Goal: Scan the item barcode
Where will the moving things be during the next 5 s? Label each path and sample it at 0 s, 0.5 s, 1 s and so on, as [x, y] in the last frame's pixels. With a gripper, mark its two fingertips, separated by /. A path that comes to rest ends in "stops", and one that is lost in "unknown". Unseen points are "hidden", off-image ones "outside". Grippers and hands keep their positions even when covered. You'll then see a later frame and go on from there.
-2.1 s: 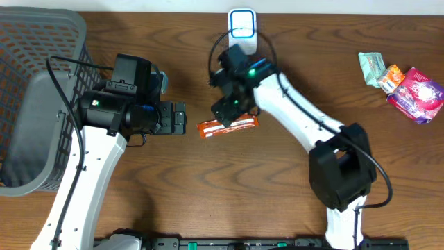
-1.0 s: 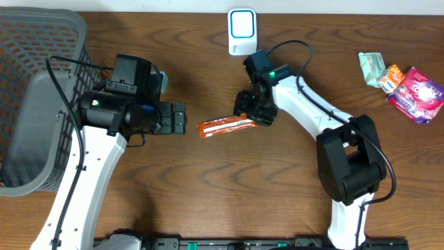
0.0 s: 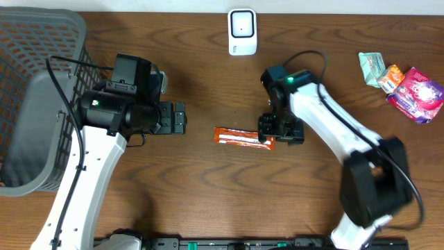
orange-red candy bar: [244, 138] [244, 138] [256, 128] [266, 120] [266, 120] [272, 119] [273, 115] [278, 118] [286, 126] stops
right gripper: [267, 141]/[271, 137] [246, 141]/[239, 134] [255, 134]/[255, 128] [262, 128]/[267, 124] [259, 132]/[264, 128] [266, 128]/[273, 125] [271, 119]/[280, 104] [286, 124]/[293, 101] [300, 132]/[301, 127] [285, 119]/[287, 111] [284, 126]/[286, 121]

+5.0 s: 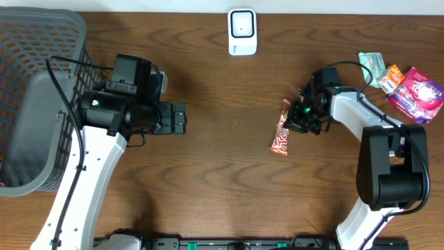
orange-red candy bar: [284, 127] [272, 87] [254, 18] [252, 17] [300, 29] [357, 63] [351, 62] stops
right gripper: [284, 126]/[286, 121] [273, 86]/[277, 80] [253, 19]/[257, 14] [250, 17]/[254, 12] [302, 25]/[306, 19] [369, 48]/[373, 43] [373, 64]/[375, 59] [354, 127]/[355, 117] [340, 183]/[339, 169] [332, 177]/[341, 161] [311, 153]/[355, 140]

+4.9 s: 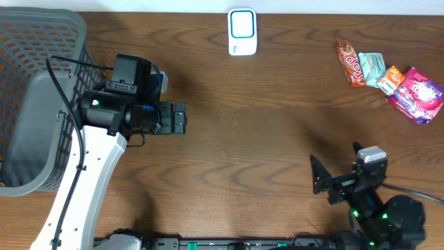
left gripper: [180, 116]/[180, 121] [180, 116]/[180, 121] [180, 116]/[180, 121] [180, 116]/[180, 121] [179, 116]/[179, 121] [175, 118]/[178, 124] [156, 129]/[176, 138] [136, 140]/[173, 151] [120, 140]/[159, 144] [113, 140]/[153, 142] [113, 140]/[153, 141]
right gripper: [311, 155]/[354, 142] [312, 144]/[355, 131] [318, 142]/[360, 136] [320, 142]/[362, 138] stops

